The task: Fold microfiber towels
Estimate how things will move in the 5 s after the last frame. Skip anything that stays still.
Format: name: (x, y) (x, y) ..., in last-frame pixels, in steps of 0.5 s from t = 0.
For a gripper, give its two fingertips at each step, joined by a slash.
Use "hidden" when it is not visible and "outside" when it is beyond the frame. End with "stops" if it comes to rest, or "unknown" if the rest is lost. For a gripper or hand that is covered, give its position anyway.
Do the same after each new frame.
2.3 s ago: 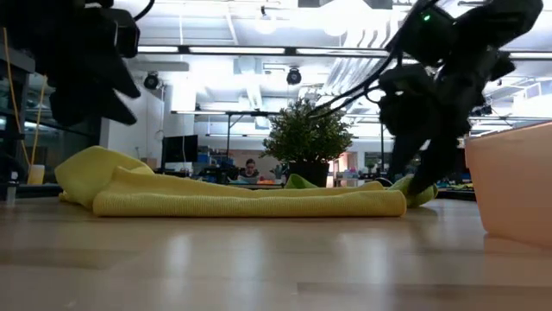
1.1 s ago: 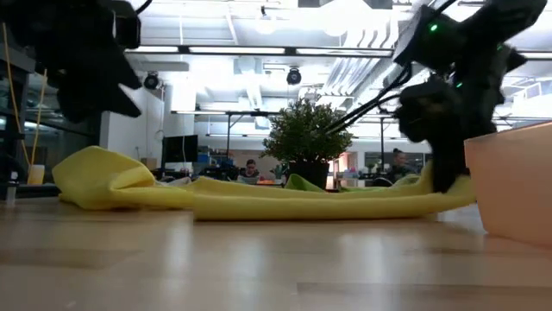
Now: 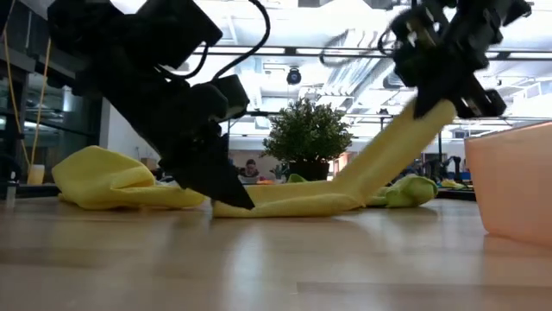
yellow microfiber towel: (342, 177) (314, 176) (298, 181) (293, 186) (288, 188) (284, 190) (282, 191) (282, 195) stops
robot's left gripper: (254, 214)/(254, 214) (259, 209)/(259, 209) (214, 167)/(214, 167) (206, 188)/(206, 188) (204, 186)/(204, 186) (194, 185)/(194, 185) (259, 89)/(259, 89) (251, 191)/(251, 191) (247, 208)/(247, 208) stops
robot's right gripper: (415, 119)/(415, 119) (338, 102)/(338, 102) (302, 135)/(302, 135) (291, 156)/(292, 156) (281, 143)/(290, 156) (257, 97)/(274, 135) (311, 73)/(323, 104) (318, 71)/(330, 101) (340, 151)/(364, 176) (315, 187)/(344, 211) (313, 189)/(332, 204)

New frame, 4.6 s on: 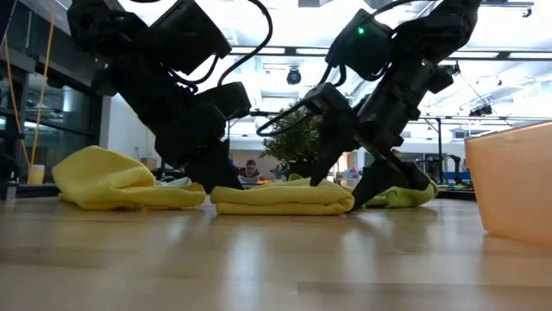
yellow microfiber towel: (282, 197) (282, 197) (288, 193) (329, 159) (422, 67) (473, 57) (495, 101) (517, 124) (538, 114) hidden hidden
pink plastic bin: (519, 183) (519, 183) (519, 183) (519, 183) (519, 183) (520, 183) (520, 183) (524, 183) (533, 184) stops
robot's left gripper: (246, 210)/(246, 210) (246, 210)/(246, 210) (245, 180)/(245, 180) (228, 22)/(228, 22) (219, 16)/(219, 16) (221, 22)/(221, 22) stops
robot's right gripper: (312, 187)/(342, 210) (317, 192)/(330, 202) (326, 193)/(326, 193) (358, 138)/(358, 138) outside outside outside outside outside outside outside

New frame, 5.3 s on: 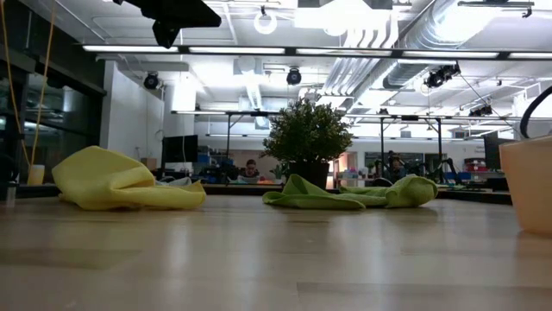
yellow microfiber towel: (121, 183) (121, 183) (121, 183) (121, 183) (121, 183) (121, 183) (121, 183) (121, 183) (132, 176) (190, 141) (197, 131)
robot's left gripper: (221, 23)/(221, 23) (221, 23)/(221, 23) (221, 22)/(221, 22) (221, 1)/(221, 1) outside outside (207, 133)/(206, 129) (196, 195)/(191, 190) (198, 188)/(197, 188) (241, 15)/(241, 15) (170, 27)/(170, 27)
robot's right gripper: outside outside outside (444, 59)/(464, 87) (306, 25)/(310, 51) (311, 31)/(315, 52) (313, 36)/(318, 57) (319, 51)/(325, 69) stops

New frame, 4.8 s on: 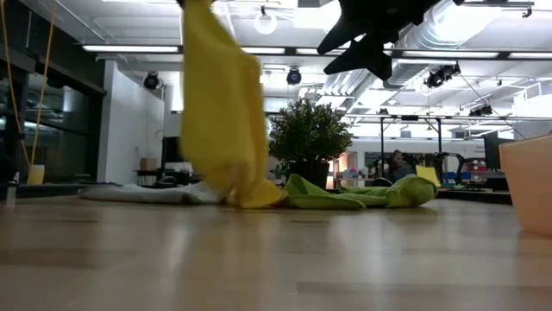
yellow microfiber towel: (224, 119) (164, 155) (131, 185) (128, 187) (152, 154) (226, 91) (164, 145) (160, 148) (156, 151) (188, 126) (229, 95)
robot's left gripper: outside (129, 98)/(129, 98) outside outside (124, 31)/(124, 31) outside (147, 34)/(147, 34) (142, 66)/(142, 66) (148, 57)/(148, 57) (149, 56)/(149, 56) (176, 5)/(176, 5)
robot's right gripper: (319, 54)/(325, 71) (314, 61)/(321, 78) (289, 80)/(295, 101) (287, 95)/(294, 117) (284, 61)/(286, 88) (280, 33)/(280, 61) (318, 83)/(316, 99) (327, 136)/(319, 135) (325, 182)/(310, 173) (315, 180)/(307, 175) (320, 94)/(320, 94)

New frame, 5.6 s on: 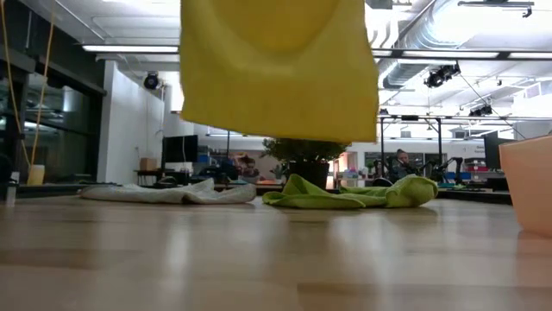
yellow microfiber towel: (278, 56) (261, 88) (245, 121) (234, 147) (232, 166) (229, 185) (229, 188) (230, 194) (230, 199) stops
robot's left gripper: outside (135, 17)/(135, 17) outside (84, 84)/(84, 84) (108, 130)/(108, 130) (116, 148)/(116, 148) (116, 158)/(116, 158) (108, 145)/(113, 146) (131, 123)/(129, 114) (125, 171)/(124, 170) (106, 207)/(105, 208)
robot's right gripper: outside (391, 17)/(391, 17) (445, 55)/(445, 55) (413, 104)/(413, 104) (395, 131)/(395, 131) (390, 161)/(390, 161) (386, 161)/(386, 161) (379, 147)/(390, 152) (375, 119)/(368, 134) (393, 195)/(386, 197) (418, 201)/(409, 200)

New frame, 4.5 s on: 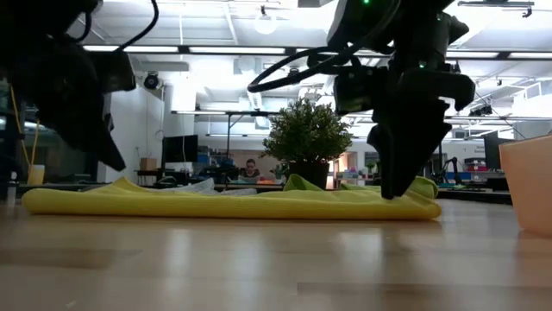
yellow microfiber towel: (230, 202) (230, 202) (226, 203) (226, 203) (226, 203) (226, 203) (226, 203) (226, 203) (223, 190) (220, 175) (223, 181)
robot's left gripper: (125, 171)/(124, 170) (106, 207)/(105, 208) (88, 187)/(85, 187) (29, 173)/(21, 170) (69, 176)/(47, 171) (63, 192)/(37, 195) (51, 221)/(30, 228) (46, 222)/(44, 222) (41, 221)/(40, 221) (4, 155)/(4, 155) (74, 160)/(74, 160)
robot's right gripper: (393, 195)/(386, 197) (418, 201)/(409, 200) (447, 174)/(437, 174) (409, 127)/(404, 131) (408, 127)/(403, 131) (407, 126)/(402, 131) (382, 105)/(373, 112) (418, 199)/(400, 197) (424, 223)/(412, 220) (425, 159)/(425, 159) (388, 162)/(388, 162)

